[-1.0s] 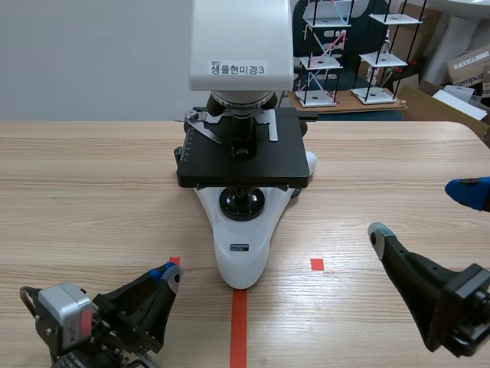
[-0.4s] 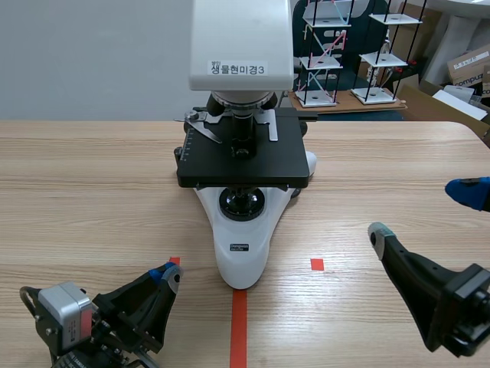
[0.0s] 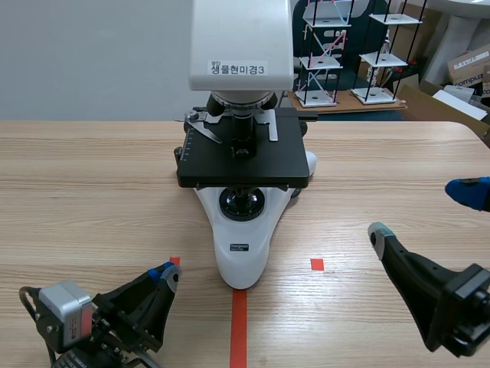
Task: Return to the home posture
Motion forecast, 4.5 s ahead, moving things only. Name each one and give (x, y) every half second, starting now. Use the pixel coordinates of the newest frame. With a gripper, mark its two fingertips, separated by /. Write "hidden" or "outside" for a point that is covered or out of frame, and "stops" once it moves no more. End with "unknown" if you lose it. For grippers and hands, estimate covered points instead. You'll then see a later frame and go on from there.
robot's left gripper: (177, 274)/(177, 274) (159, 273)/(159, 273) (107, 208)/(126, 227) (42, 211)/(95, 271) (25, 209)/(84, 264) (24, 208)/(83, 263) stops

